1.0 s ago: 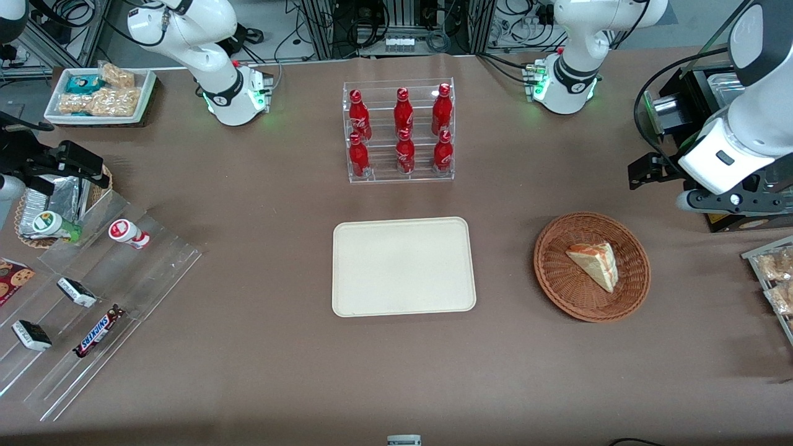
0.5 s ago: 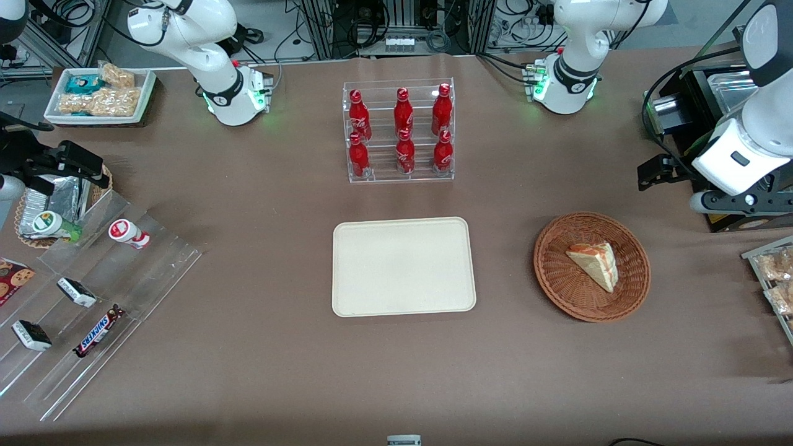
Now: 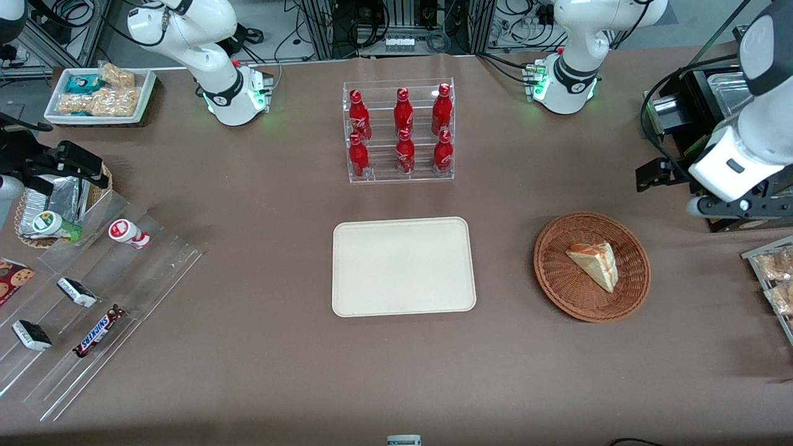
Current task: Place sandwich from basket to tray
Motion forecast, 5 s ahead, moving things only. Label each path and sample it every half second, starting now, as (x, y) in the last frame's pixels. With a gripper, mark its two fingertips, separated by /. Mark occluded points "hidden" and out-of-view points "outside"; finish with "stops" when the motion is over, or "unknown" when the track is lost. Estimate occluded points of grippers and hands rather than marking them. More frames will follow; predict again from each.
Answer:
triangular sandwich: (595, 264) (595, 264) (595, 264) (595, 264) (595, 264) (592, 266) (550, 270) (479, 268) (427, 267) (407, 263) (403, 264)
gripper: (640, 187)/(688, 188) (619, 230)/(660, 229) (606, 255)/(640, 244) (604, 270)/(623, 243) (596, 268)/(608, 242) (598, 264)/(601, 255) (562, 266)/(566, 260) (465, 258)/(470, 256) (414, 251)/(419, 250) (407, 247)/(412, 245) (397, 251)/(412, 247)

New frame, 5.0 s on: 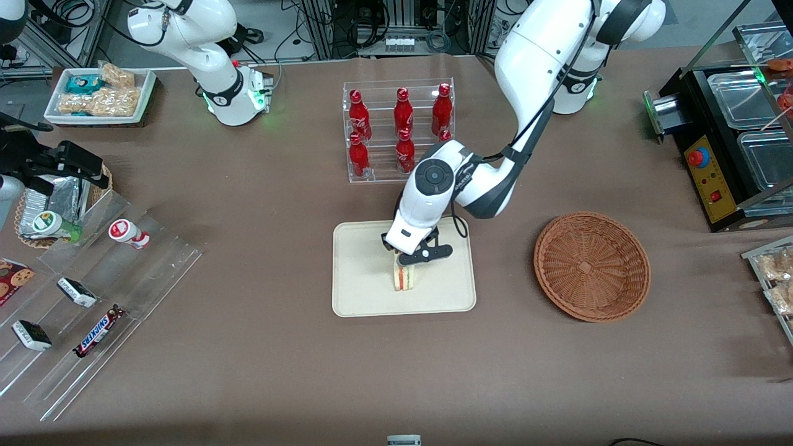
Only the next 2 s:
gripper: (396, 250)/(412, 247) (394, 248)/(428, 239) (480, 262)/(516, 250) (585, 251)/(625, 244) (662, 223)/(707, 218)

